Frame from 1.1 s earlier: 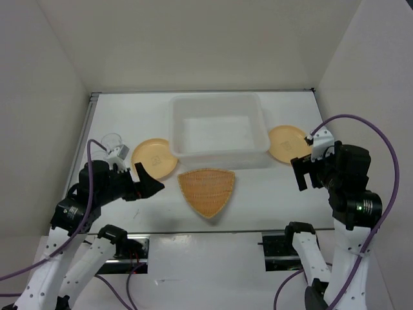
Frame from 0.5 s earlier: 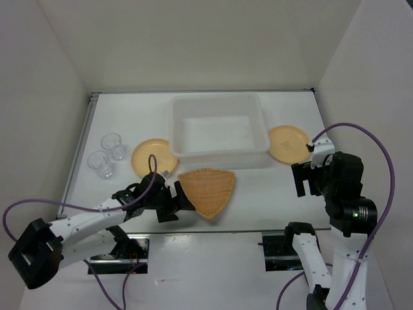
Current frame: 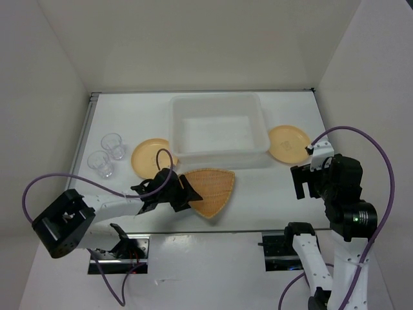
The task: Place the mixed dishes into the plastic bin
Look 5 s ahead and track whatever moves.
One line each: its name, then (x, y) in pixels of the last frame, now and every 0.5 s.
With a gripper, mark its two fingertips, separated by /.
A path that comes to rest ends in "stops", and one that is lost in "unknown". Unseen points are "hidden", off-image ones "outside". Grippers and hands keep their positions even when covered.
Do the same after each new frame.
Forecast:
triangular woven basket dish: (206, 191) (216, 191) (227, 129) (228, 124) (227, 130) stops
round tan plate: (288, 144) (288, 144) (288, 144) (288, 144) (288, 144) (288, 144) (288, 144) (292, 126) (280, 109) (225, 119) (229, 125)
robot's left gripper: (192, 205)/(201, 198) (196, 200)/(196, 200) (209, 116)/(209, 116) (217, 130)/(217, 130) (211, 145)/(224, 131) (171, 114)/(192, 104) (123, 149)/(145, 139) (119, 158)/(142, 148) (113, 159)/(136, 148) (109, 162)/(132, 151) (127, 170)/(149, 160)
robot's right gripper: (297, 181)/(325, 174) (297, 185)/(325, 178) (300, 182)/(328, 178) (307, 172)/(338, 170) (309, 153)/(338, 153) (302, 148)/(323, 153) (294, 148)/(311, 155) (305, 146)/(305, 146) (316, 70)/(316, 70) (245, 110)/(245, 110) (240, 111)/(255, 103)

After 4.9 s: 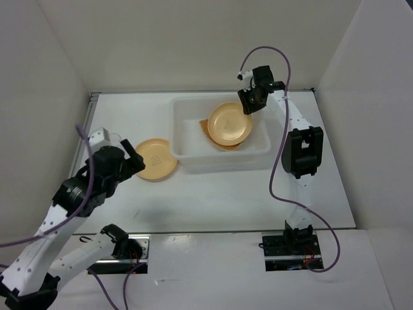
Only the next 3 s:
round tan plate: (155, 159) (155, 159) (156, 155) (155, 137) (137, 77) (197, 96) (236, 110)
robot's left gripper: (119, 168)/(141, 157) (141, 182)/(155, 165) (142, 179)/(152, 161) (149, 166)/(149, 166) (129, 106)/(129, 106) (208, 110)/(208, 110) (215, 122)/(215, 122)
robot's right gripper: (244, 113)/(250, 110) (251, 112)/(269, 102) (274, 128)/(296, 119) (282, 128)/(304, 119) (279, 135)/(301, 128) (285, 133)/(307, 130) (299, 128)/(299, 128)

